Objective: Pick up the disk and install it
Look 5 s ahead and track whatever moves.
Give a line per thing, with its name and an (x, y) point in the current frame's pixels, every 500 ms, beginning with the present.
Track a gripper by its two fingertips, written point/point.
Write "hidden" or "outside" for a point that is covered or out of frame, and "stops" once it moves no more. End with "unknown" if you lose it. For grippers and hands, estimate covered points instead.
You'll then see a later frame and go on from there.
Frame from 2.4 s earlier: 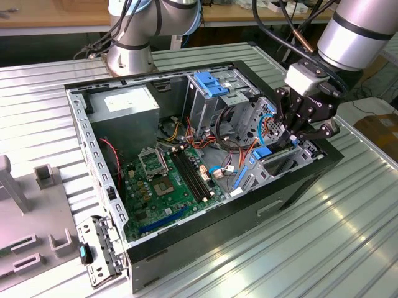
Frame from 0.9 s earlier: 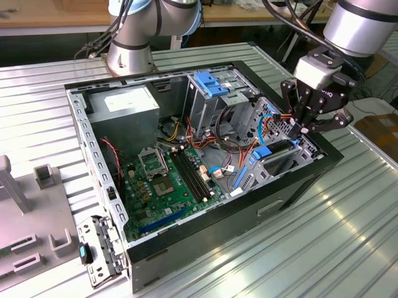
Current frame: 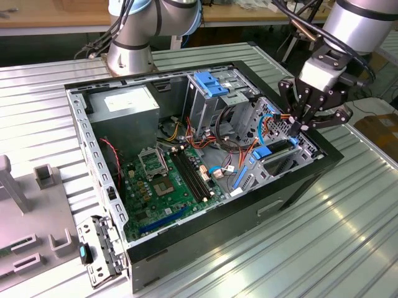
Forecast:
black SATA power connector: (291, 134) (292, 129) (293, 126) (293, 126) (294, 125) (294, 125) (295, 125) (296, 124) (296, 123) stops
gripper: (295, 131)/(296, 131) (295, 125)/(296, 125) (297, 123)/(297, 124) (297, 123)/(297, 124) (297, 123)/(297, 124) (297, 123)/(297, 123) (297, 122)/(298, 122) (299, 118)/(300, 118) (298, 116)/(303, 118) (297, 115)/(305, 118) (295, 114)/(307, 117)

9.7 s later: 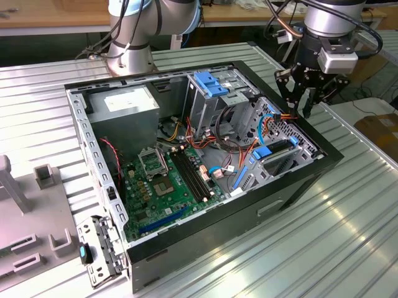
black SATA power connector: (299, 120) (300, 119) (300, 118) (300, 117) (300, 118) (299, 120) (298, 123) (295, 125) (293, 127) stops
gripper: (295, 113)/(307, 113) (299, 113)/(303, 113) (299, 113)/(303, 113) (300, 112)/(303, 112) (301, 113)/(304, 114) (300, 115)/(304, 116) (299, 118)/(302, 118) (299, 118)/(302, 119) (296, 119)/(299, 120) (295, 120)/(298, 121) (293, 121)/(296, 123)

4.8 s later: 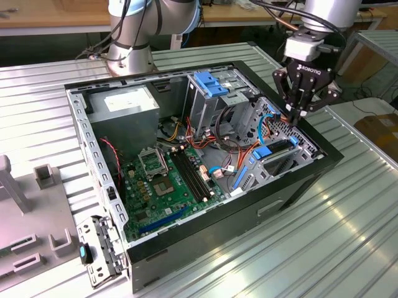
black SATA power connector: (291, 128) (290, 129) (287, 131) (284, 132) (284, 134) (284, 135) (283, 136) (283, 137) stops
gripper: (294, 121)/(297, 122) (293, 123)/(296, 124) (291, 125)/(293, 127) (288, 127)/(291, 128) (286, 127)/(289, 129) (288, 130)/(291, 132) (287, 131)/(289, 133) (287, 133)/(289, 134) stops

